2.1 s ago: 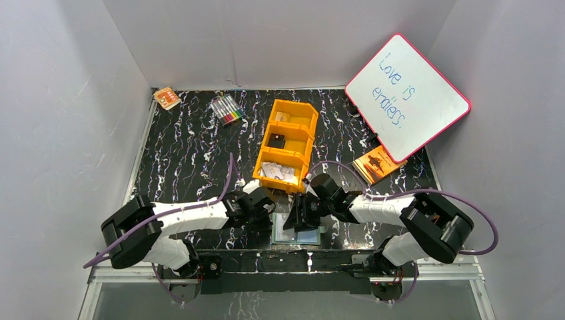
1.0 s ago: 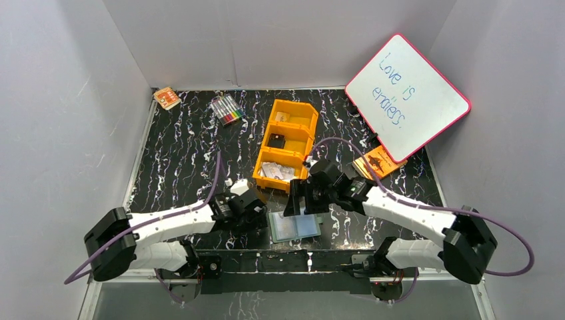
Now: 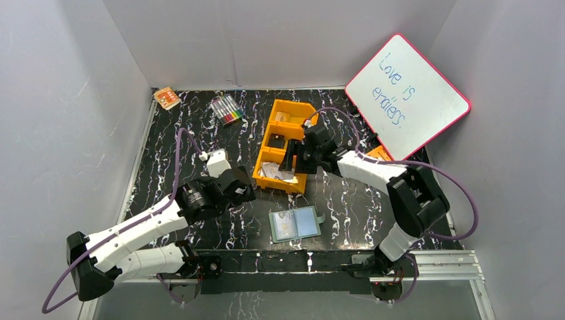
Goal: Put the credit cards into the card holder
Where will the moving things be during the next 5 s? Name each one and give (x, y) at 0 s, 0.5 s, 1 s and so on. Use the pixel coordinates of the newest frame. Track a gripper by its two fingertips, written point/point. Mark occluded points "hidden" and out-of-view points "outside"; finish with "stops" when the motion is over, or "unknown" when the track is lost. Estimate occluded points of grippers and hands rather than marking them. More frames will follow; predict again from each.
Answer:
silver credit card: (275, 171) (274, 170) (272, 168) (272, 167) (277, 166) (297, 168) (308, 185) (317, 206) (325, 223) (329, 227) (326, 228)
robot's left gripper: (227, 196)/(251, 188) (228, 198)/(252, 191) (228, 200)/(251, 193) (229, 198)/(252, 191) (228, 197)/(251, 190) (230, 194)/(251, 184) (237, 200)/(258, 190) (263, 211)/(287, 207) (286, 214)/(308, 214) (292, 216)/(307, 217) (294, 216)/(297, 216)
robot's right gripper: (280, 168)/(295, 170) (274, 170)/(287, 174) (280, 173)/(280, 173) (279, 168)/(279, 168) (283, 161)/(283, 161) (309, 170)/(309, 170) (320, 173)/(320, 173) (326, 196)/(326, 196) (333, 223)/(333, 223) (336, 225)/(336, 225) (337, 227)/(337, 227)

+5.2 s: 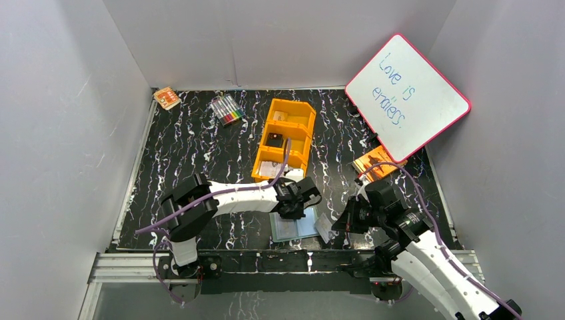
green card holder: (295, 225) (295, 225) (295, 225) (295, 225) (295, 225) (295, 225) (295, 225) (295, 225) (295, 225) (287, 228) (281, 230)
silver credit card: (325, 228) (326, 228) (325, 227) (323, 225) (321, 223) (322, 218) (323, 215) (323, 217) (317, 220) (313, 223) (310, 226)
robot's left gripper: (295, 217)/(296, 217) (295, 217)/(296, 217) (294, 217)/(296, 217) (295, 217)/(296, 217) (295, 217)/(296, 217) (295, 217)/(296, 217) (295, 217)/(296, 217) (295, 217)/(296, 217) (295, 217)/(296, 217) (284, 219)/(299, 220) (281, 216)/(301, 218)
robot's right gripper: (333, 228)/(333, 228) (334, 231)/(334, 231) (333, 223)/(333, 223) (331, 219)/(331, 219) (330, 224)/(330, 224) (332, 219)/(332, 219) (331, 218)/(331, 218) (330, 221)/(330, 221) (325, 222)/(325, 222) (320, 225)/(320, 225) (317, 224)/(317, 224)

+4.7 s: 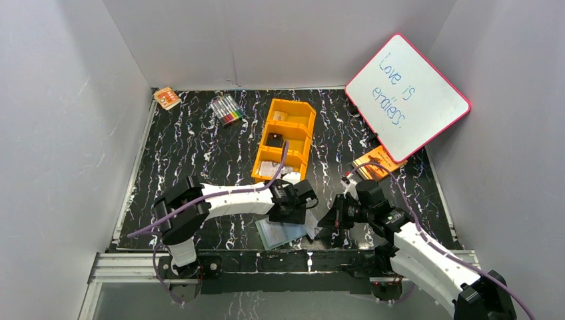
silver credit card: (312, 225) (309, 227) (304, 228) (294, 227) (286, 223) (283, 221) (284, 223) (283, 226) (282, 228) (279, 227) (278, 225)
robot's left gripper: (280, 219)/(298, 221) (281, 215)/(301, 217) (248, 227)/(266, 224) (248, 234)/(256, 232) (254, 231)/(257, 230) (246, 226)/(255, 224) (238, 231)/(247, 228) (242, 234)/(250, 231) stops
robot's right gripper: (318, 224)/(318, 224) (316, 224)/(316, 224) (310, 230)/(310, 230) (296, 233)/(296, 233) (293, 223)/(293, 223) (289, 226)/(289, 226) (294, 225)/(294, 225) (292, 226)/(292, 226) (291, 228)/(291, 228) (287, 227)/(287, 227) (284, 226)/(284, 226)

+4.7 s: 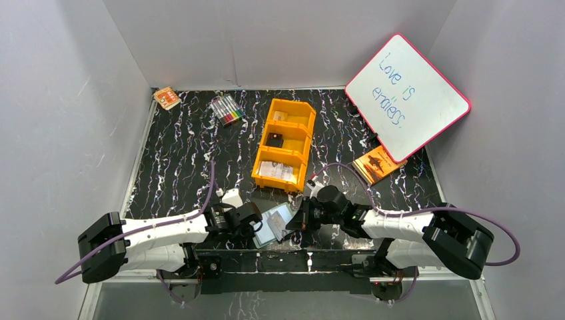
robot's right gripper: (286, 226)/(286, 226) (285, 226)/(285, 226) (288, 225)/(288, 225) (285, 225)/(285, 225) (285, 221)/(285, 221) (283, 221)/(283, 221) (281, 220)/(281, 220) (281, 220)/(281, 220) (278, 224)/(278, 224) (273, 227)/(273, 227) (272, 230)/(276, 229)

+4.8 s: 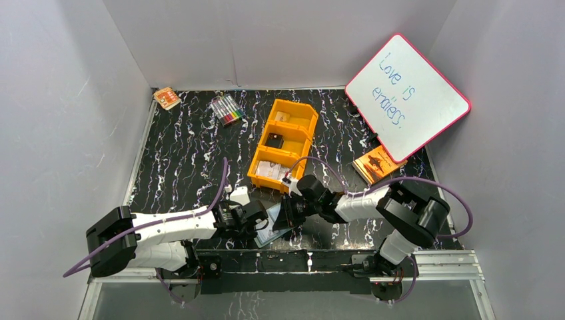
green card holder: (273, 224) (275, 225) (278, 227) (278, 227) (282, 227) (289, 225) (286, 225) stops
silver credit card: (267, 225) (268, 227) (268, 229) (268, 229) (273, 228) (284, 225) (283, 225) (280, 225) hidden hidden hidden
robot's left gripper: (247, 233)/(253, 232) (248, 232)/(255, 232) (243, 231)/(253, 229) (238, 230)/(253, 226) (248, 233)/(260, 231) (266, 226)/(279, 226) (253, 227)/(269, 225) (249, 233)/(261, 230) (242, 232)/(258, 228) (240, 223)/(261, 216) (252, 219)/(274, 214)
robot's right gripper: (273, 228)/(275, 228) (271, 233)/(275, 232) (279, 221)/(292, 217) (299, 219)/(311, 218) (311, 217)/(311, 217) (310, 218)/(310, 218) (297, 217)/(297, 217) (290, 217)/(290, 217) (266, 220)/(277, 217) (294, 224)/(302, 222) (286, 228)/(289, 228)

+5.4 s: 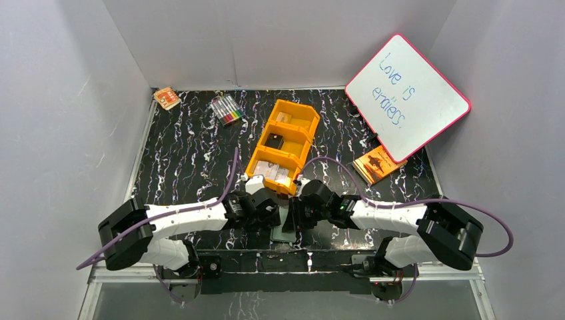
green card holder: (284, 225) (284, 225) (285, 224) (285, 224) (285, 224) (286, 220) (287, 209) (289, 152) (289, 131) (290, 125) (294, 122)
robot's left gripper: (258, 222)/(278, 219) (271, 220)/(277, 219) (273, 220)/(276, 220) (274, 221)/(276, 220) (274, 221)/(276, 220) (273, 222)/(275, 221) (253, 219)/(273, 213) (220, 149)/(242, 139) (235, 138)/(254, 129) (275, 138)/(296, 132) (276, 136)/(289, 127)
robot's right gripper: (282, 229)/(289, 228) (283, 228)/(290, 227) (294, 234)/(305, 235) (291, 232)/(300, 235) (286, 231)/(293, 234) (284, 233)/(287, 234) (290, 224)/(291, 224) (303, 143)/(305, 142) (305, 125)/(306, 123) (305, 124)/(306, 123) (309, 122)/(310, 121)

